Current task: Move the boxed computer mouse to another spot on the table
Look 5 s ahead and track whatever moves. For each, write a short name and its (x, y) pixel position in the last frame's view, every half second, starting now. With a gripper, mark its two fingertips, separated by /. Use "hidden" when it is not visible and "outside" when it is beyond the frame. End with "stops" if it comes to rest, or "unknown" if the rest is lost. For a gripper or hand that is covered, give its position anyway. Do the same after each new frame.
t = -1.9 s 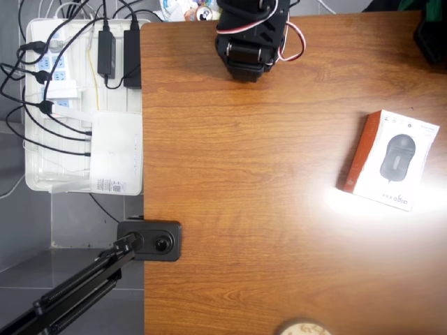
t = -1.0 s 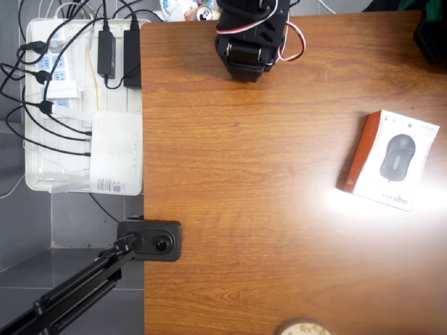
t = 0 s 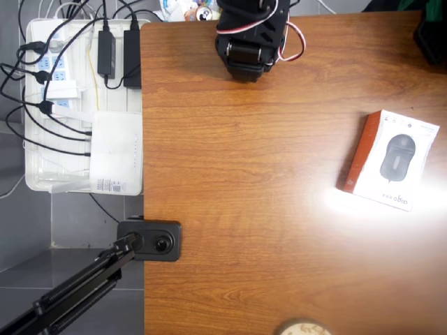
boxed computer mouse: (390, 160) (390, 160) (390, 160) (390, 160) (390, 160) (390, 160) (390, 160) (390, 160) (400, 165) (409, 170) (418, 174)
black robot gripper: outside outside outside outside outside outside (362, 139)/(427, 153) (346, 116)/(420, 138) (362, 126)/(427, 148) (377, 135)/(434, 157) (393, 145)/(441, 167)

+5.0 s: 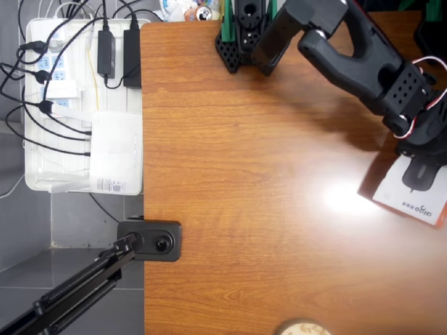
boxed computer mouse: (418, 174) (276, 179) (191, 176) (191, 168) (192, 166) (195, 181) (196, 195) stops
black robot gripper: (393, 145)/(441, 167) (275, 153)/(288, 190) (204, 152)/(196, 199) (204, 143)/(196, 192) (206, 141)/(197, 191) (209, 156)/(200, 208) (196, 201)/(188, 247) (157, 281)/(155, 309) (122, 301)/(114, 319) outside outside

